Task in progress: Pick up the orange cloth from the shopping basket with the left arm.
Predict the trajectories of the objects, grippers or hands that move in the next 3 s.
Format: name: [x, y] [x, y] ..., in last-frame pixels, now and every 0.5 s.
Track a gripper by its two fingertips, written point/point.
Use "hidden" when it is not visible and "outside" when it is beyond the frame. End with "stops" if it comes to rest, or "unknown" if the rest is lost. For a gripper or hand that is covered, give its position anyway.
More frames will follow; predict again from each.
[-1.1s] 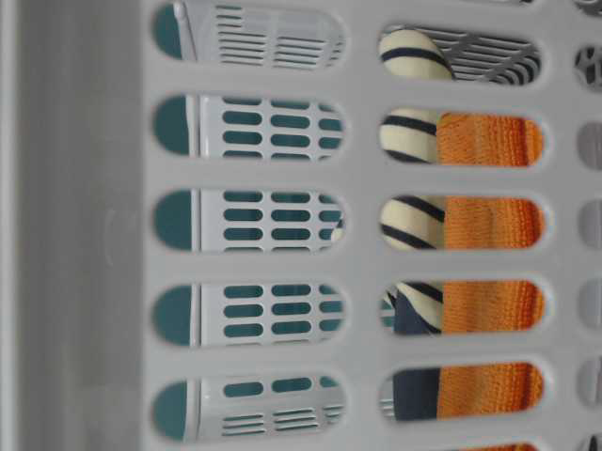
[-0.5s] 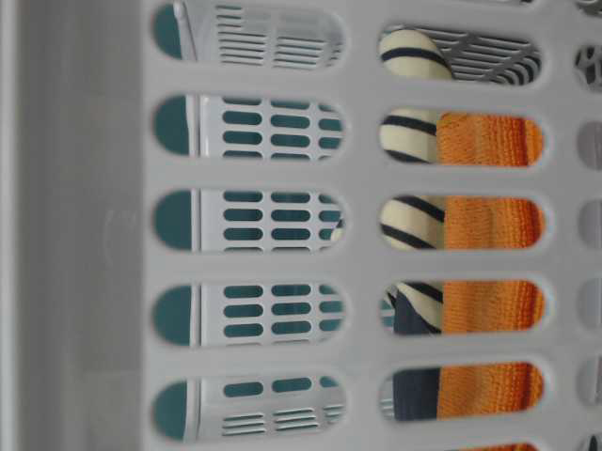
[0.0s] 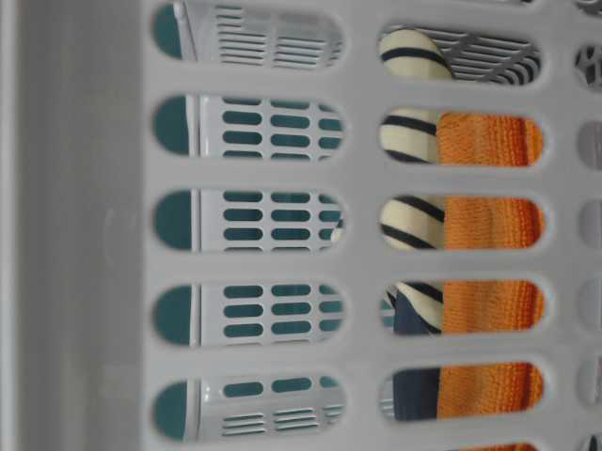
black robot gripper: outside [359, 301]/[325, 271] [443, 290]/[402, 267] [520, 286]/[475, 267] outside outside outside

